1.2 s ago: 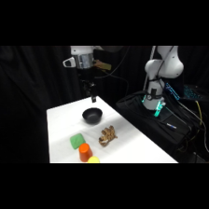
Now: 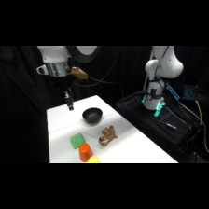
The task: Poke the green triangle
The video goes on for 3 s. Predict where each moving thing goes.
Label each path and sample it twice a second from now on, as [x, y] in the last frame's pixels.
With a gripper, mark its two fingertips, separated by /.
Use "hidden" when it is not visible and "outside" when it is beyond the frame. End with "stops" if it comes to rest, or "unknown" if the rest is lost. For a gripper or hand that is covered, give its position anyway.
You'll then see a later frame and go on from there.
robot gripper: [72, 109]/[69, 105] [67, 116]/[66, 114] [67, 127]/[66, 126] [72, 137]/[71, 136] [73, 140]/[73, 138] [72, 138]/[71, 136] [69, 123]/[67, 118]

